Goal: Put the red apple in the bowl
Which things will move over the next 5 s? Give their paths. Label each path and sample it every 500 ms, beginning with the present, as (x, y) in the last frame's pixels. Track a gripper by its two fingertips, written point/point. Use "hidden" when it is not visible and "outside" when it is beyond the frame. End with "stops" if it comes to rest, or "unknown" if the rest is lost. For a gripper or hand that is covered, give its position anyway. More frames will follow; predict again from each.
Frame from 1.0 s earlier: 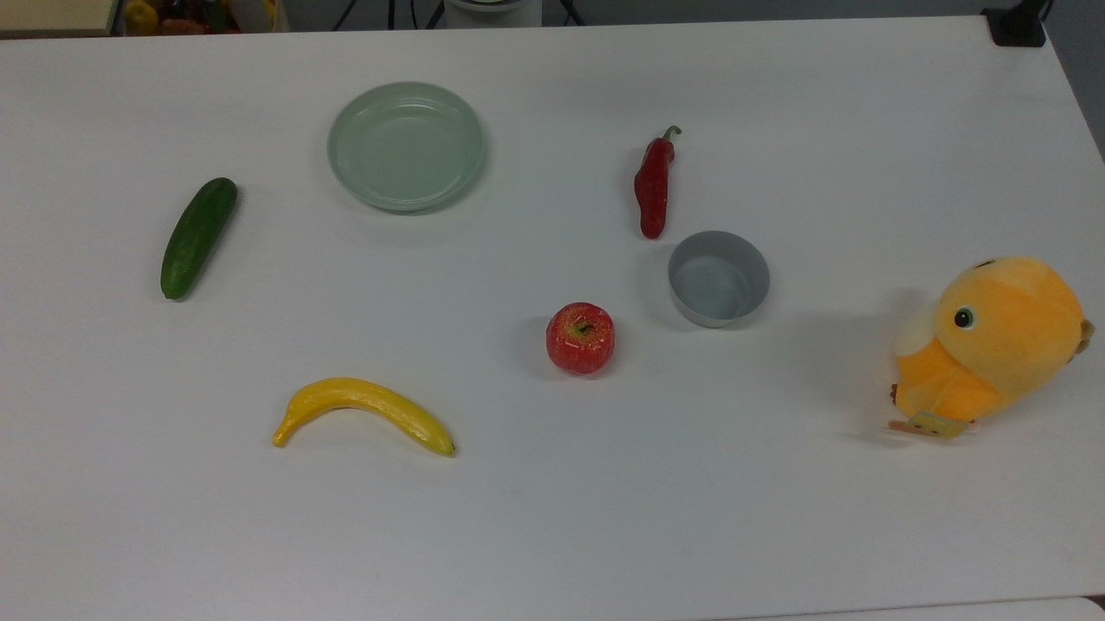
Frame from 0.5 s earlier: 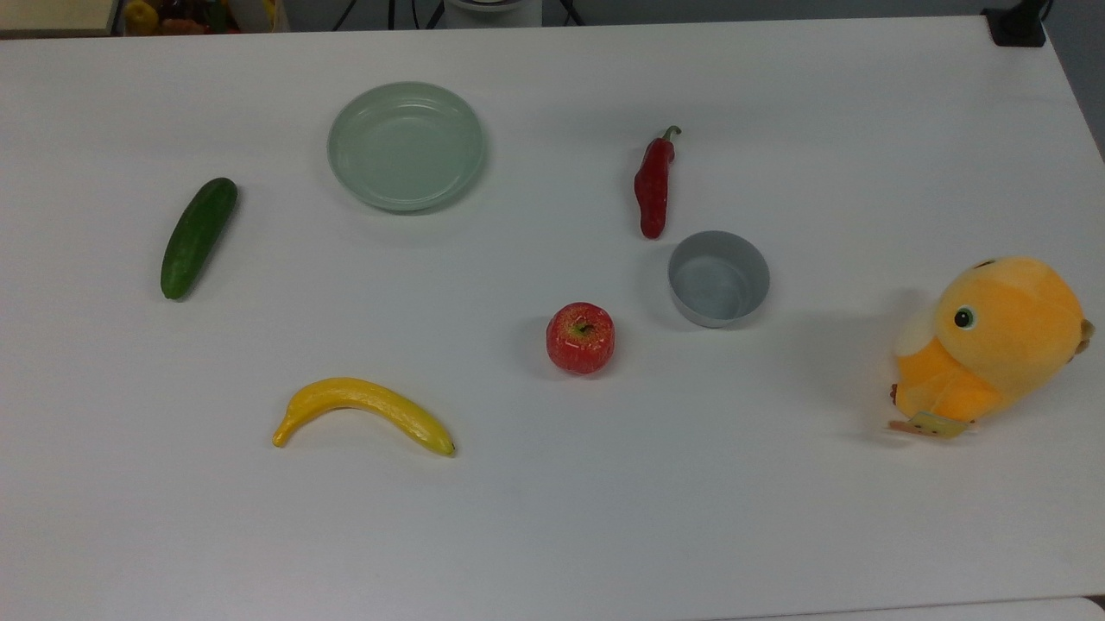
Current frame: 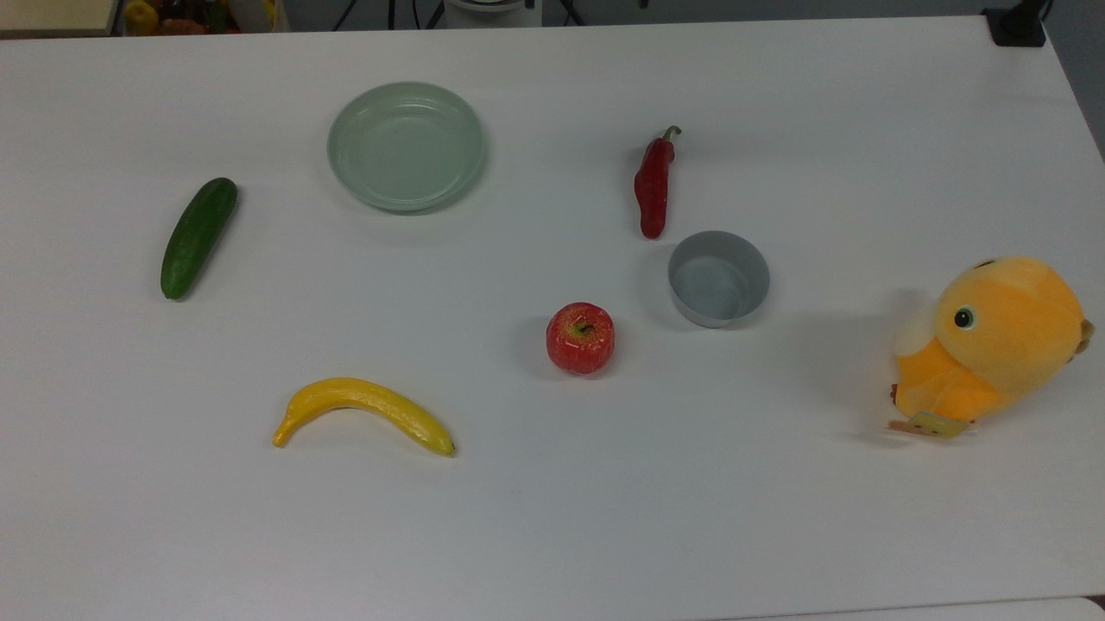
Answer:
red apple: (580, 338) (580, 338) (580, 338) (580, 338) (580, 338) (581, 339) (582, 340) (583, 340) (577, 327) (553, 247) (559, 154)
gripper: (532, 3)/(634, 4) (528, 109)/(634, 106) (522, 227)/(624, 225) (538, 311)/(627, 308) (544, 327)/(626, 325) (549, 333)/(625, 327) (550, 342)/(625, 336) (553, 346)/(614, 340) (551, 345)/(612, 340) (518, 250)/(589, 250) (511, 135)/(586, 138)

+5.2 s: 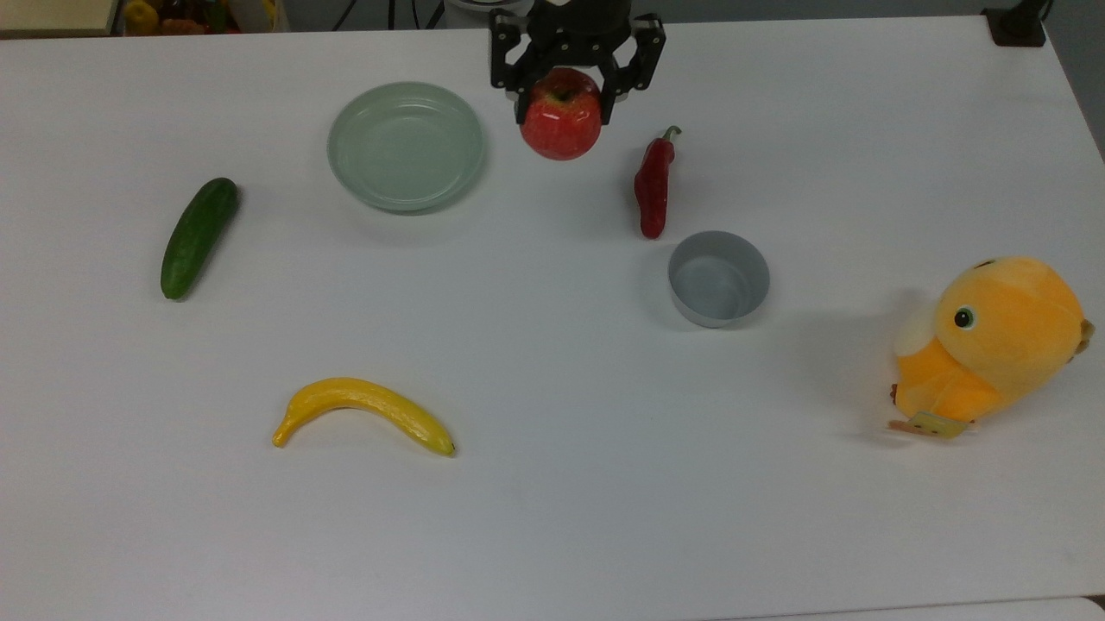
red apple: (561, 116) (616, 118) (666, 163) (697, 212) (712, 247) (709, 260) (704, 269) stops
gripper: (524, 116)/(599, 118) (583, 112)/(655, 110) (629, 172)/(699, 167) (672, 221)/(738, 215) (685, 250)/(748, 246) (678, 267)/(739, 263) (674, 269)/(742, 264) (675, 268)/(750, 263) (634, 206)/(719, 209) (525, 80)/(618, 97) (424, 3)/(511, 28)

